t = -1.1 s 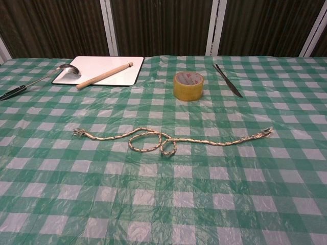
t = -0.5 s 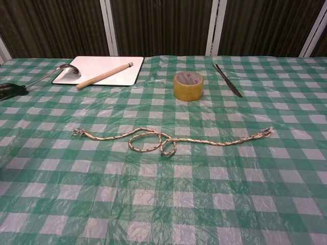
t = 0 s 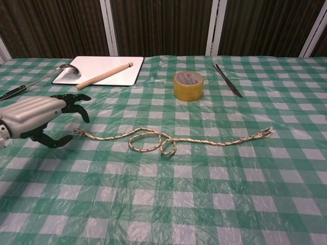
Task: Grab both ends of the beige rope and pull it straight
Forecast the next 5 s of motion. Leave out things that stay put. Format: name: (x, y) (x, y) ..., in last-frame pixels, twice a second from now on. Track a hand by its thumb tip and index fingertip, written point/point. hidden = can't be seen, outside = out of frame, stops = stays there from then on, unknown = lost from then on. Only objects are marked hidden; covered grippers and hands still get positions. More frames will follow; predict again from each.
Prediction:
beige rope: (171, 140) (171, 140) (171, 140) (170, 140) (169, 140) (169, 140) (168, 140) (169, 140) (171, 135) (172, 126) (173, 125)
left robot hand: (72, 137)/(88, 122) (85, 134)/(92, 129) (85, 135)/(88, 134) (83, 135)/(83, 133) (78, 134)/(80, 132) (73, 134)/(74, 131) (72, 132)/(73, 128) (71, 132)/(72, 129) (54, 124)/(55, 121) (27, 110)/(28, 107) (20, 115)/(21, 112)
right robot hand: outside outside outside outside (314, 115)/(304, 95) (262, 134)/(251, 122) (260, 136)/(256, 131) (263, 137)/(263, 134) (285, 126)/(286, 123) (320, 108)/(320, 105) outside

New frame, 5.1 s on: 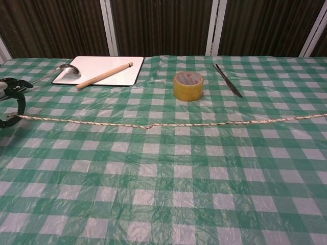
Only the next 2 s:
beige rope: (173, 125) (175, 134) (176, 137) (177, 138) (178, 140)
left robot hand: (20, 117)/(20, 114) (24, 125)/(24, 123) (25, 131)/(26, 129) (22, 136)/(30, 125) (18, 141)/(36, 115)

